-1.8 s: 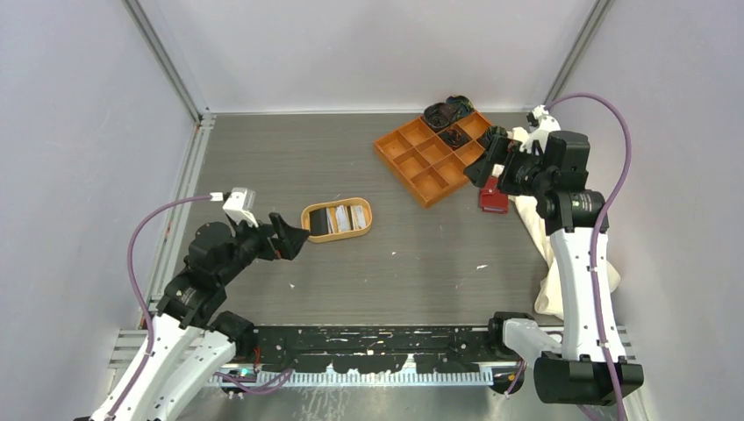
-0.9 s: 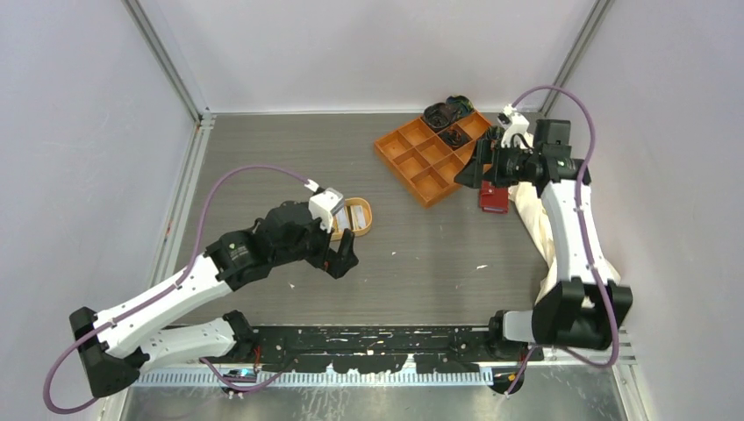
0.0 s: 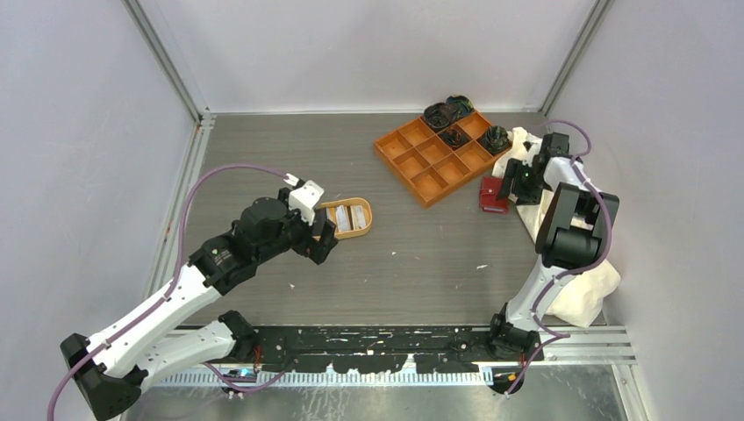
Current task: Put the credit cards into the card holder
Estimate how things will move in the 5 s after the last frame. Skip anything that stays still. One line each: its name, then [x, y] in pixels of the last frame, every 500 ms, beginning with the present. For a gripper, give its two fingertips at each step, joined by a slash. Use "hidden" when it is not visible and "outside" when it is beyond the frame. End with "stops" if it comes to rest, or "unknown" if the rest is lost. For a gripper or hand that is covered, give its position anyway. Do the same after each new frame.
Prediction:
red card holder: [493, 194] [485, 195] [445, 202] [421, 249] [402, 286] [402, 287] [394, 275] [393, 266] [392, 264] [389, 258] [384, 252]
robot's left gripper: [310, 217]/[338, 240] [313, 219]/[340, 242] [337, 234]/[359, 254] [346, 256]/[359, 280] [383, 278]/[391, 298] [387, 274]/[395, 288] [388, 278]/[389, 279] [386, 258]/[387, 259] [386, 260]/[387, 260] [387, 262]/[388, 263] [374, 251]/[375, 251]
robot's right gripper: [498, 198]/[515, 203] [492, 201]/[495, 202] [456, 205]/[457, 205] [415, 279]/[414, 277] [411, 276]/[410, 274] [410, 278]/[409, 276] [412, 275]/[409, 264] [411, 280]/[406, 262] [405, 269]/[402, 250] [400, 271]/[398, 267] [405, 282]/[404, 280]

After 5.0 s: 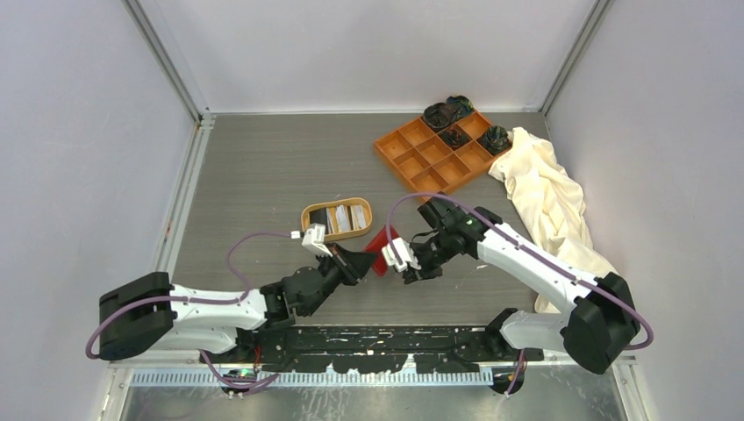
red card holder: [384, 251] [389, 262] [391, 265] [391, 256] [394, 273] [401, 278] stops
robot's left gripper: [374, 252]/[375, 252] [384, 257]/[385, 257] [386, 259]/[387, 259] [381, 255]/[382, 255] [362, 257]/[370, 254] [350, 266]/[368, 272] [383, 284]/[393, 316] [402, 272]/[416, 297] [400, 273]/[414, 294] [397, 274]/[407, 286] [396, 269]/[408, 283]
robot's right gripper: [405, 281]/[403, 278] [404, 269]/[401, 252] [398, 272]/[395, 258] [397, 275]/[397, 275] [407, 271]/[407, 271] [419, 271]/[419, 271] [422, 273]/[422, 273] stops

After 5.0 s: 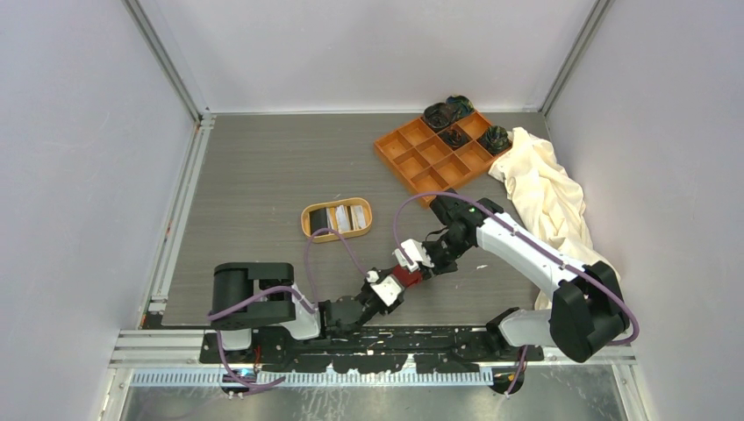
robot's left gripper: [396, 269]/[409, 283] [395, 269]/[408, 288] [399, 270]/[406, 280] [399, 267]/[400, 268] [399, 267]/[400, 268] [395, 267]/[396, 268] [385, 261]/[386, 261] [376, 262]/[377, 262] [382, 270]/[383, 270] [374, 265]/[381, 266] [369, 263]/[375, 264]
robot's right gripper: [423, 277]/[423, 276] [423, 277]/[422, 277] [423, 278]/[422, 277] [423, 278]/[422, 277] [423, 279]/[423, 278] [423, 280]/[423, 279] [424, 282]/[423, 280] [428, 291]/[420, 279] [411, 275]/[409, 270] [407, 264]/[407, 259] [409, 278]/[408, 273]

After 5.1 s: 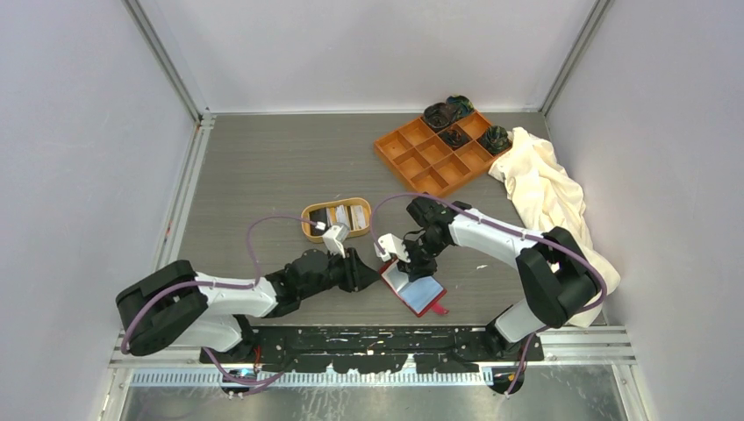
red card holder: [413, 287] [413, 287] [413, 287] [413, 287] [411, 286] [408, 284] [401, 272] [396, 258] stops
robot's left gripper: [373, 272]/[379, 273] [367, 275]/[379, 278] [373, 272]/[390, 280] [381, 265]/[395, 270] [387, 270]/[393, 272] [381, 271]/[382, 271] [377, 269]/[378, 269] [374, 265]/[377, 264] [361, 267]/[374, 268] [316, 234]/[342, 241] [311, 216]/[338, 220]
robot's right gripper: [410, 280]/[408, 275] [410, 279]/[409, 274] [411, 282]/[409, 277] [411, 283]/[409, 278] [412, 283]/[410, 278] [413, 283]/[410, 278] [413, 283]/[411, 278] [416, 285]/[413, 279] [416, 282]/[413, 275] [417, 248]/[418, 233] [400, 208]/[416, 183]

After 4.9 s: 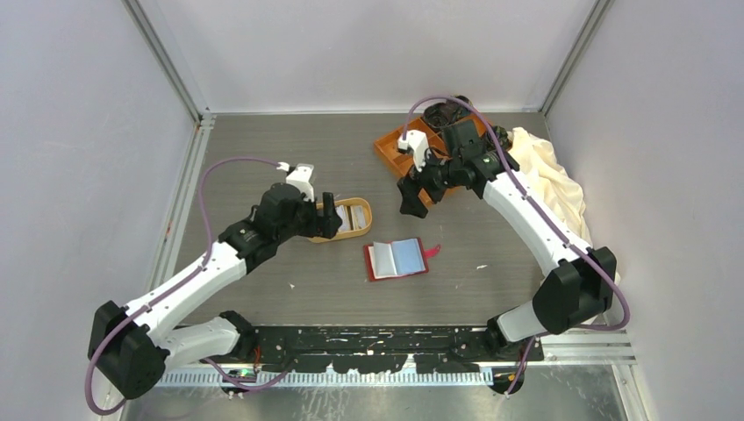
robot's left gripper: [313, 215]/[340, 220] [300, 188]/[326, 191] [283, 215]/[302, 217] [287, 228]/[302, 229] stops
robot's right gripper: [402, 210]/[417, 184] [355, 203]/[369, 194] [337, 205]/[352, 205] [337, 212]/[348, 212] [331, 211]/[337, 213] [328, 212]/[335, 215] [323, 220]/[331, 223] [319, 222]/[328, 225] [318, 223]/[326, 227] [324, 217]/[331, 221] [333, 217]/[337, 219]

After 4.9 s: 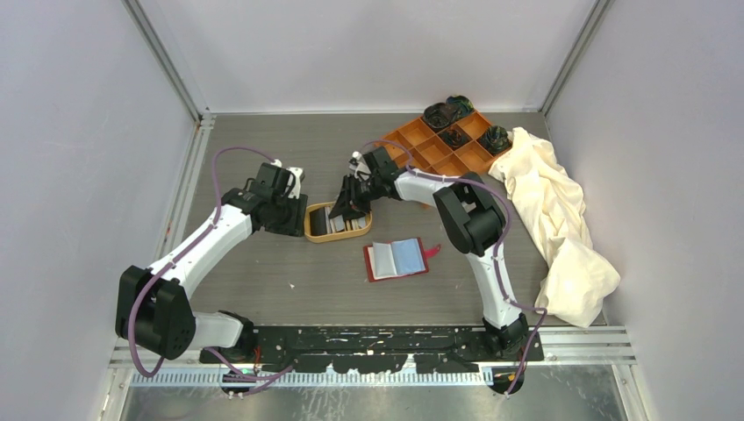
white credit card: [338, 220] [342, 215] [350, 207] [366, 195] [382, 182] [387, 187] [382, 191] [381, 196] [379, 201] [378, 205] [376, 210]
robot's left gripper: [289, 231]/[303, 233] [288, 231]/[303, 233] [297, 223]/[319, 223] [334, 186]/[368, 177] [351, 195]/[386, 188] [358, 209]/[394, 214] [354, 234]/[374, 245] [351, 237]/[368, 251] [360, 238]/[375, 255] [353, 230]/[367, 242] [361, 214]/[367, 216]
robot's right gripper: [331, 217]/[337, 220] [342, 216]/[342, 216] [352, 205]/[352, 205] [378, 194]/[378, 194] [394, 183]/[394, 183] [391, 189]/[391, 189] [387, 191]/[387, 191] [384, 195]/[384, 195] [383, 200]/[383, 200] [380, 206]/[380, 206] [378, 211]/[378, 211]

